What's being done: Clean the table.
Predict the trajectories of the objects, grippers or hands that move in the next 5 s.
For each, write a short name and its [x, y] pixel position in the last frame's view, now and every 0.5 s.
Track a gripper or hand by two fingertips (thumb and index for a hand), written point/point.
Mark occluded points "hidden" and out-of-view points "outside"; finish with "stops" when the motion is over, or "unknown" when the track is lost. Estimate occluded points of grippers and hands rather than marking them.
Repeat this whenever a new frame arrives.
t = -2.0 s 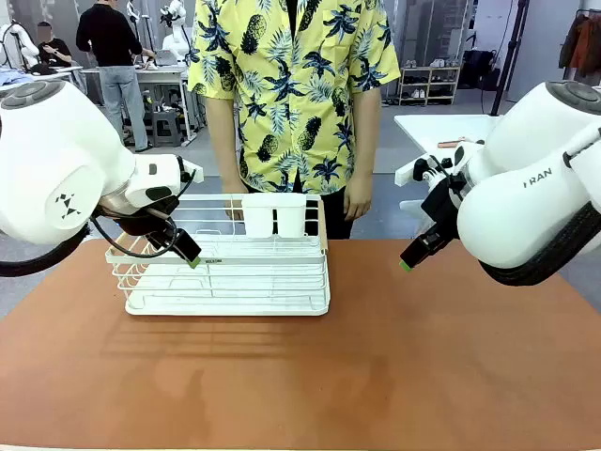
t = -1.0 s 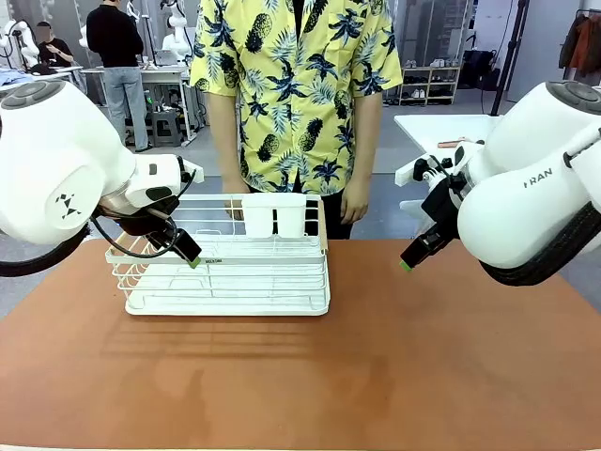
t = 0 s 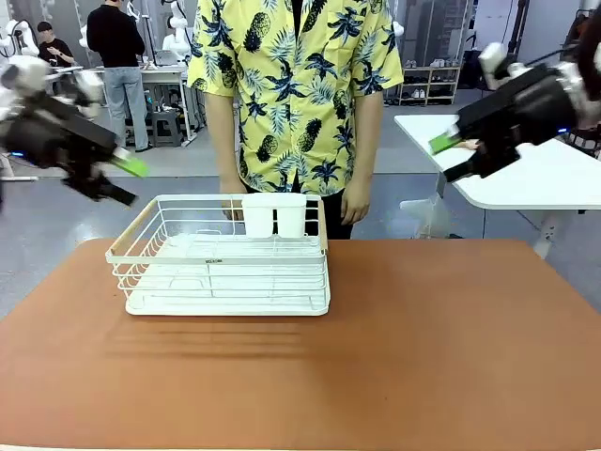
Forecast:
pink lint roller: [462, 144] [462, 144] [462, 144] [462, 144] [463, 142] [464, 138] [455, 137] [364, 119] [326, 124] [349, 135] [377, 149]
hand on the left: [243, 210]/[238, 221] [243, 210]/[238, 221] [240, 211]/[235, 223] [281, 207]/[275, 219] [318, 200]/[312, 212] [348, 189]/[345, 201] [362, 159]/[360, 170] [332, 119]/[331, 129] [311, 121]/[307, 130] [303, 130]/[306, 145] [288, 154]/[289, 169]
hand on the right: [342, 214]/[343, 225] [342, 214]/[343, 225] [341, 209]/[342, 218] [390, 164]/[394, 172] [426, 137]/[433, 143] [445, 138]/[452, 140] [448, 131]/[457, 134] [366, 109]/[369, 117] [336, 106]/[333, 117] [353, 126]/[344, 139] [379, 143]/[368, 157]
robot's left gripper: [132, 169]/[126, 197] outside outside outside stops
robot's right gripper: [448, 178]/[436, 147] [555, 189]/[554, 143] outside outside stops

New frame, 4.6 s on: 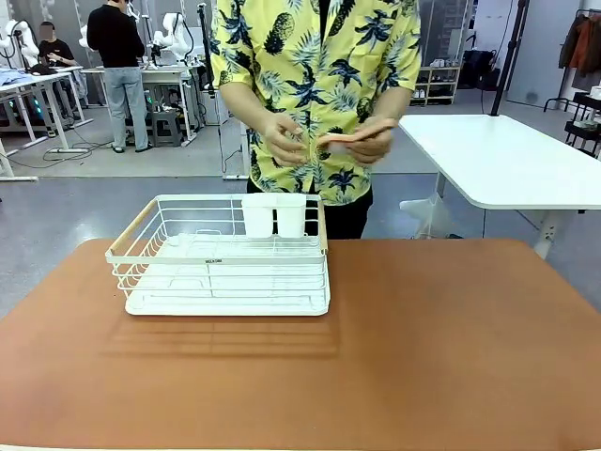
pink lint roller: [355, 137] [383, 152] [411, 167] [427, 176] [427, 178] [428, 179] [431, 178] [433, 178] [434, 178] [436, 180] [438, 180]
hand on the left: [301, 132]/[306, 148] [284, 160]/[285, 174] [267, 188]/[264, 201] [252, 207]/[247, 219] [240, 211]/[237, 223] [233, 214]/[230, 226] stops
hand on the right: [357, 132]/[347, 145] [384, 146]/[374, 159] [412, 160]/[401, 174] [428, 168]/[417, 184] [428, 169]/[417, 186] [429, 169]/[418, 187] [431, 167]/[420, 185] [433, 166]/[422, 184] [434, 166]/[422, 184] [436, 169]/[424, 186] [440, 171]/[428, 188]
robot's right gripper: outside outside outside outside outside [596, 169]/[583, 108] [543, 168]/[527, 110] [503, 182]/[483, 128] [483, 201]/[464, 151] [471, 207]/[455, 161] [463, 198]/[454, 168]

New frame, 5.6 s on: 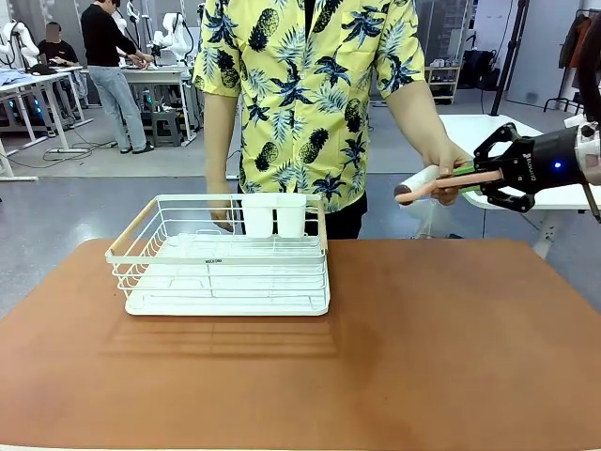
white wire dish rack: [222, 256] [222, 256] [222, 256] [222, 256] [222, 256] [222, 256] [221, 254] [224, 245] [252, 205] [283, 173] [286, 164]
hand on the left: [234, 216]/[232, 230] [235, 217]/[233, 231] [236, 219]/[233, 232] [237, 220]/[234, 233] [232, 222]/[228, 234] [192, 229]/[181, 244] [152, 236]/[134, 252] [165, 225]/[147, 238] [186, 191]/[171, 204] [212, 161]/[197, 177] [215, 154]/[201, 168]
hand on the right: [444, 174]/[432, 191] [415, 192]/[408, 205] [387, 210]/[384, 220] [361, 226]/[362, 234] [352, 230]/[356, 238] [342, 232]/[347, 246] [323, 236]/[334, 259] [317, 230]/[336, 253] [345, 195]/[361, 217] [368, 167]/[382, 185] [362, 160]/[378, 173]

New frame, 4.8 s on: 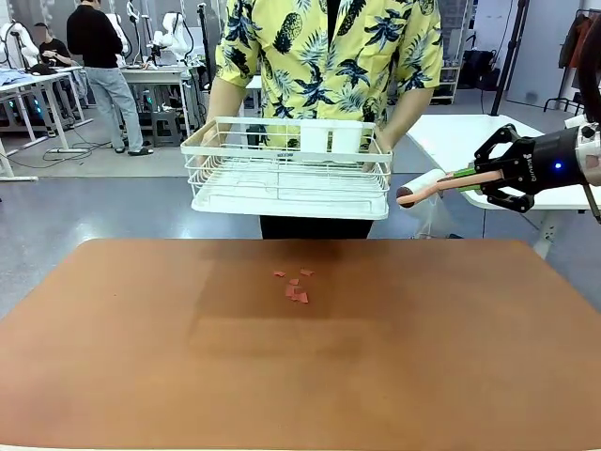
white wire dish rack: [288, 168] [281, 157] [275, 147] [282, 146] [287, 145] stops
pink lint roller: [443, 187] [430, 190] [416, 192] [395, 222] [393, 225] [375, 246] [362, 258] [354, 267] [347, 274] [306, 275] [252, 275]
red paper scrap: [300, 298] [300, 298] [300, 298] [300, 298] [300, 298] [300, 298] [300, 298] [300, 298] [300, 298] [281, 290] [252, 279]
hand on the left: [217, 158]/[202, 173] [212, 148]/[199, 161] [207, 137]/[197, 150] [215, 139]/[206, 152] [221, 139]/[212, 152] [223, 140]/[214, 154] stops
hand on the right: [368, 164]/[384, 179] [354, 153]/[370, 165] [340, 141]/[355, 151] [347, 142]/[360, 154] [354, 141]/[366, 155] stops
robot's right gripper: [461, 187]/[458, 176] [453, 187]/[449, 177] [436, 177]/[429, 170] [403, 220]/[396, 214] [407, 213]/[400, 208] [390, 234]/[382, 229] [374, 248]/[367, 243] [370, 257]/[363, 252] [359, 264]/[352, 259] [325, 265]/[318, 260] [261, 267]/[254, 261]

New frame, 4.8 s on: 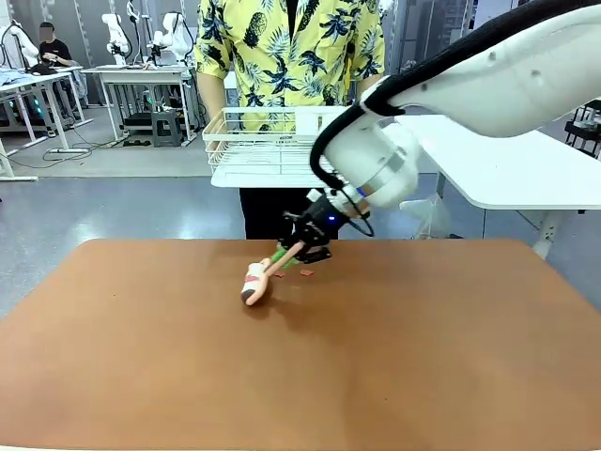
pink lint roller: [267, 275] [229, 274] [234, 264] [313, 210] [381, 225] [382, 227] [382, 229] [380, 238] [376, 246] [372, 254] [340, 259]
red paper scrap: [252, 279] hidden hidden hidden hidden hidden hidden hidden hidden hidden [330, 271]
robot's right gripper: [283, 267]/[276, 261] [243, 266]/[236, 261] [248, 258]/[241, 252] [320, 201]/[313, 195] [393, 211]/[385, 206] [395, 221]/[387, 217] [396, 218]/[388, 214] [393, 227]/[386, 223] [392, 238]/[385, 234] [389, 248]/[382, 244] [368, 248]/[361, 245]

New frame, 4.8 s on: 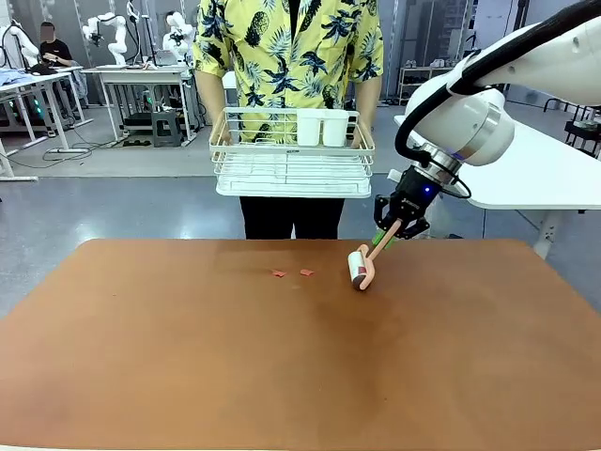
white wire dish rack: [292, 153] [292, 153] [292, 153] [291, 152] [293, 152] [296, 153] [297, 163] [296, 175] [296, 187] [293, 231] [295, 258]
pink lint roller: [370, 258] [295, 261] [246, 262] [269, 232] [355, 185] [466, 181] [494, 192] [501, 207] [508, 222] stops
red paper scrap: [279, 273] [254, 264] [236, 258] [259, 232] [343, 189] [451, 183] [477, 192] [482, 205] [488, 218] stops
red paper scrap: [307, 272] hidden hidden hidden hidden [469, 192] [473, 202] [478, 216] [483, 229] stops
red paper scrap: hidden hidden [238, 267] [262, 241] [352, 198] [463, 194] [489, 204] [495, 219] [501, 233] stops
red paper scrap: [362, 270] [282, 272] [231, 273] [256, 247] [347, 206] [459, 204] [487, 215] [492, 229] [498, 244] stops
hand on the left: [226, 147]/[217, 162] [226, 147]/[217, 162] [226, 147]/[217, 162] [225, 148]/[216, 163] [227, 149]/[217, 164] [229, 149]/[220, 164] [229, 157]/[219, 172] [228, 167]/[217, 181] [227, 177]/[215, 190] [211, 215]/[199, 229] [208, 227]/[195, 241]
hand on the right: [353, 150]/[366, 165] [353, 150]/[366, 165] [353, 150]/[367, 165] [354, 149]/[368, 164] [357, 149]/[370, 164] [361, 149]/[373, 164] [364, 157]/[377, 172] [368, 166]/[380, 181] [371, 175]/[383, 191] [376, 213]/[390, 230] [388, 229]/[402, 248]
robot's right gripper: [384, 248]/[376, 244] [314, 251]/[307, 246] [250, 254]/[242, 250] [263, 242]/[255, 238] [391, 151]/[381, 151] [491, 157]/[480, 158] [528, 209]/[517, 209] stops

